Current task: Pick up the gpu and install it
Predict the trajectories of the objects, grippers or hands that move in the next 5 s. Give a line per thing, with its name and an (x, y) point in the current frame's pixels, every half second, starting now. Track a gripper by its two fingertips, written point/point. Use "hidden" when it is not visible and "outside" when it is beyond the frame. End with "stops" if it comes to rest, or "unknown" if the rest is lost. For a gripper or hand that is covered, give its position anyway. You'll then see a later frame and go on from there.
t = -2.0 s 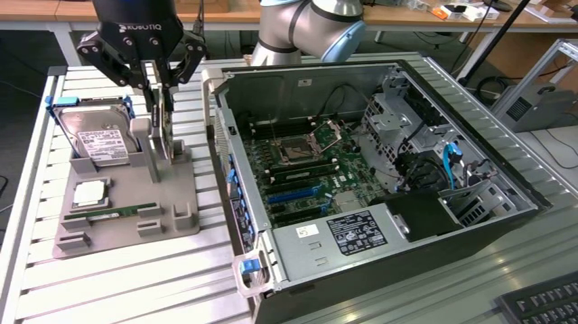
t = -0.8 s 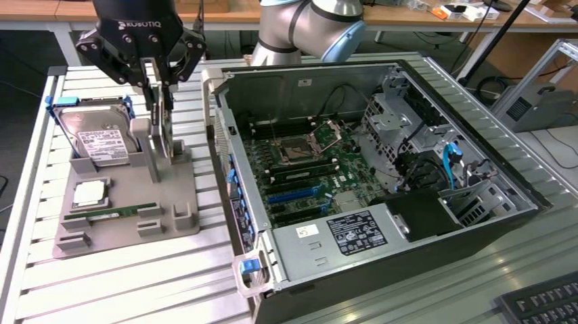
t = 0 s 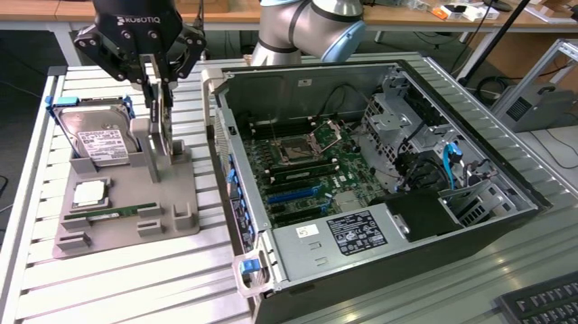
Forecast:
graphics card: (159, 111) (159, 109) (159, 108) (158, 107) (158, 106) (158, 105) (158, 104) (157, 103) stops
gripper: (166, 100)/(152, 101) (166, 99)/(152, 99) (166, 97)/(152, 98) (166, 96)/(152, 97) (165, 96)/(151, 96) (165, 94)/(151, 95) (165, 94)/(151, 94) (165, 93)/(151, 94) (164, 91)/(150, 91) stops

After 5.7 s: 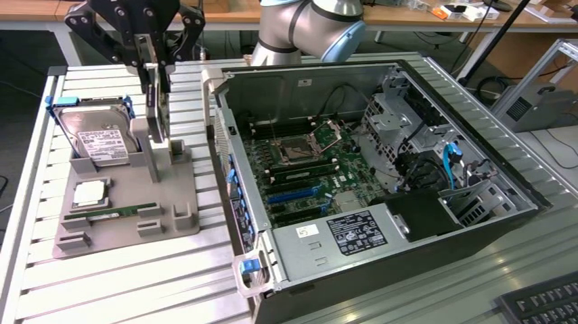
graphics card: (156, 96) (156, 96) (158, 96) (160, 95) (162, 95) (164, 95) (166, 95) (167, 95) stops
gripper: (164, 86)/(149, 87) (163, 86)/(149, 87) (165, 86)/(150, 86) (167, 86)/(153, 86) (169, 85)/(155, 86) (171, 85)/(157, 86) (173, 85)/(159, 86) stops

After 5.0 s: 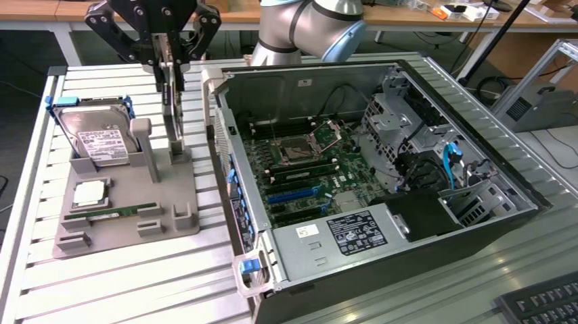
graphics card: (172, 95) (173, 94) (174, 94) (175, 94) (177, 94) (178, 94) (179, 94) (181, 94) stops
gripper: (178, 85)/(163, 85) (178, 85)/(164, 85) (180, 85)/(166, 85) (181, 85)/(167, 85) (182, 84)/(168, 85) (183, 84)/(169, 85) (184, 84)/(170, 85) (186, 84)/(172, 85) (187, 84)/(174, 85) stops

